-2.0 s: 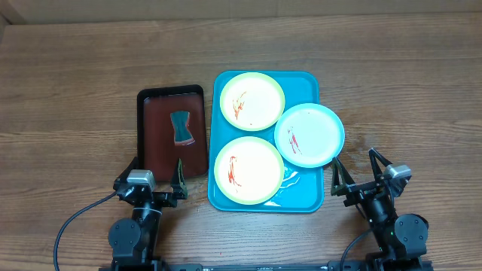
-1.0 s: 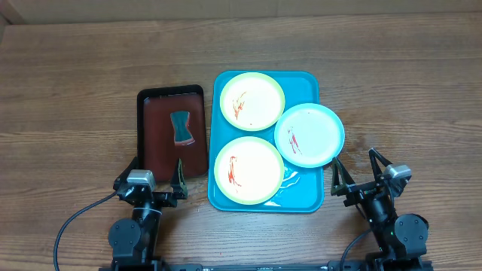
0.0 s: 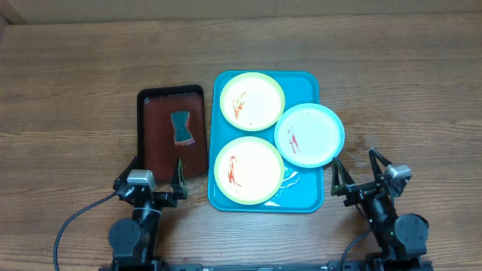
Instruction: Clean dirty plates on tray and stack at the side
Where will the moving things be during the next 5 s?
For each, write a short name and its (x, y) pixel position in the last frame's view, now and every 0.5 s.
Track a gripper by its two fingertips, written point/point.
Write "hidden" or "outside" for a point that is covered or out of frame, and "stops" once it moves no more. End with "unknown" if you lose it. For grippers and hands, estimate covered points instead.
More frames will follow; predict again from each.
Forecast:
green and pink sponge: (182, 128) (182, 128) (182, 128) (182, 128) (181, 128) (180, 127) (180, 126) (177, 122) (211, 134) (232, 147) (227, 151)
robot's left gripper: (138, 159)/(177, 159) (137, 152)/(176, 154) (122, 135)/(166, 131) (139, 120)/(178, 113) (144, 127)/(179, 118) (171, 129)/(191, 124) (183, 135)/(183, 135) (171, 109)/(172, 109) (212, 121)/(212, 121) (237, 153)/(237, 153) (226, 152)/(227, 152)
robot's right gripper: (336, 159)/(370, 151) (329, 165)/(362, 155) (337, 142)/(375, 137) (295, 144)/(327, 140) (267, 167)/(290, 164) (274, 162)/(298, 159) (274, 170)/(296, 167) (274, 171)/(280, 170) (279, 163)/(279, 163) (279, 162)/(280, 162) (284, 162)/(284, 162)

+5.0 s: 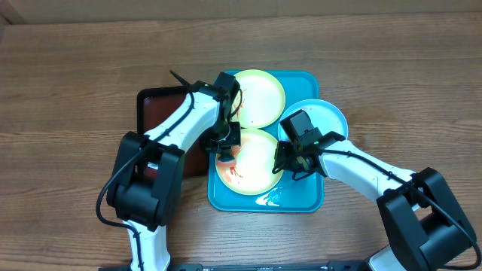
yellow plate: (249, 161) (253, 158) (256, 154) stops
yellow plate: (253, 99) (255, 94) (255, 91) stops
light blue plate: (313, 131) (317, 128) (321, 125) (322, 125) stops
green and pink sponge: (227, 151) (242, 153) (258, 152) (256, 153) (250, 154) (243, 154) (244, 154) (253, 163) (241, 157) (248, 156) (267, 160)
robot's left gripper: (226, 152)/(227, 152) (238, 151)/(238, 151) (255, 146)/(255, 146) (240, 160)/(240, 160) (237, 142)/(238, 142) (232, 156)/(250, 153) (243, 148)/(244, 148) (257, 157)/(257, 157) (243, 155)/(243, 155) (245, 140)/(245, 140) (266, 155)/(267, 155)

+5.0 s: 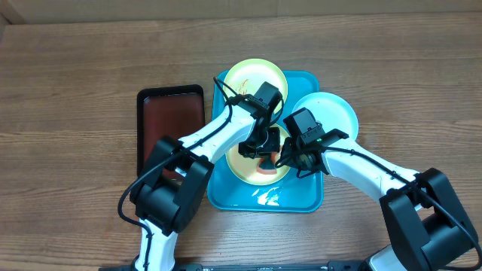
yellow plate: (258, 152) (258, 152) (260, 153) (265, 154) (269, 139) (235, 126) (185, 123) (180, 118) (186, 115) (197, 113) (256, 102)
green and pink sponge: (267, 160) (240, 150) (213, 144) (187, 144) (177, 144) stops
robot's left gripper: (266, 155)/(267, 155) (227, 150)/(227, 150) (197, 119)/(197, 119) (168, 137)/(174, 135) (156, 120)/(180, 113) (144, 115)/(173, 104) (97, 112)/(132, 91) stops
robot's right gripper: (293, 160)/(293, 160) (293, 160)/(293, 160) (293, 160)/(293, 160) (299, 160)/(300, 160) (315, 150)/(315, 150) (274, 109)/(274, 109) (218, 117)/(218, 117) (214, 113)/(214, 113) (217, 112)/(217, 112) (227, 113)/(227, 113) (307, 91)/(307, 91)

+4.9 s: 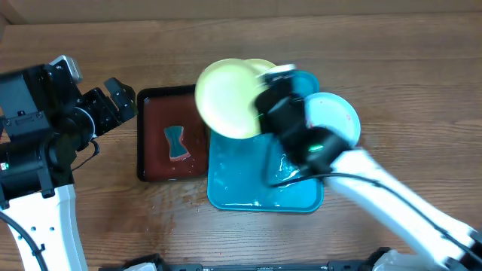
yellow plate: (233, 99) (351, 117) (412, 129) (399, 131) stops
light blue plate: (328, 124) (328, 124) (328, 124) (328, 124) (328, 124) (326, 121) (323, 117) (307, 122) (273, 144) (255, 157) (257, 158)
robot's left gripper: (94, 114)/(131, 91) (94, 114)/(131, 91) (94, 114)/(131, 91) (94, 114)/(131, 91) (94, 114)/(131, 91) (94, 114)/(131, 91) (94, 114)/(131, 91) (94, 114)/(131, 91) (94, 114)/(131, 91) (94, 115)/(131, 91) (129, 124)/(154, 113)
robot's right gripper: (273, 97)/(273, 97) (448, 133)/(448, 133) (428, 155)/(430, 160) (371, 116)/(386, 125) (349, 113)/(367, 118) (345, 104)/(360, 106) (344, 114)/(357, 115) (347, 121)/(347, 121) (314, 150)/(314, 150) (289, 154)/(290, 154) (295, 144)/(300, 144)

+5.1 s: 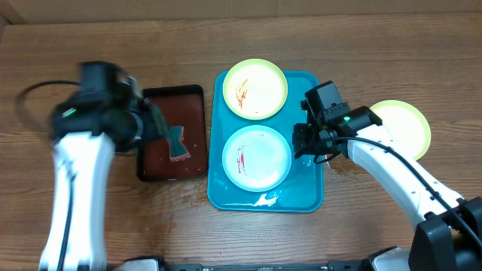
light blue plate: (257, 158) (257, 158) (257, 158) (257, 158) (257, 158) (257, 157) (257, 154) (259, 152) (259, 151) (260, 150) (261, 147)
green and pink sponge: (177, 143) (177, 143) (175, 145) (176, 147) (176, 133) (196, 126) (240, 139) (259, 153) (260, 157) (261, 160) (250, 151)
robot's left gripper: (144, 135)/(167, 126) (169, 146)/(177, 144) (162, 147)/(180, 141) (172, 144)/(172, 144) (170, 117)/(170, 117) (181, 114)/(181, 114) (254, 136)/(254, 136) (239, 141)/(239, 141) (250, 133)/(251, 133) (262, 155)/(262, 155) (228, 146)/(228, 146)
robot's right gripper: (295, 145)/(301, 145) (296, 147)/(302, 147) (296, 148)/(303, 148) (295, 148)/(303, 148) (289, 151)/(299, 150) (288, 155)/(288, 155) (292, 155)/(292, 155) stops

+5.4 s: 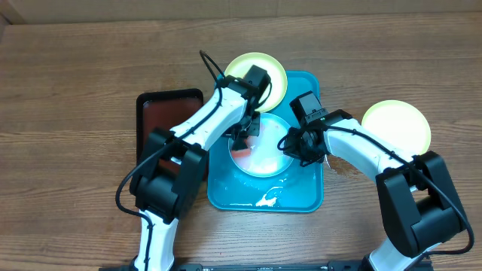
light blue plate: (261, 145) (264, 145) (266, 144) (267, 145) (271, 149) (238, 121) (196, 114) (185, 114) (181, 116) (189, 113) (198, 109)
green and pink sponge: (241, 143) (256, 148) (260, 148) (224, 134) (185, 146) (178, 148) (178, 148) hidden hidden hidden (178, 148)
robot's left gripper: (243, 133)/(243, 133) (289, 138)/(289, 138) (260, 145)/(260, 145) (207, 114)/(207, 114) (171, 141)/(182, 138) (126, 111)/(163, 92) (104, 114)/(139, 89) stops
robot's right gripper: (295, 154)/(295, 154) (299, 154)/(299, 154) (299, 154)/(299, 154) (299, 154)/(299, 154) (302, 155)/(302, 155) (281, 114)/(281, 114) (227, 100)/(227, 100) (218, 110)/(218, 110) (212, 115)/(212, 115) (214, 114)/(214, 114) (264, 96)/(264, 96)

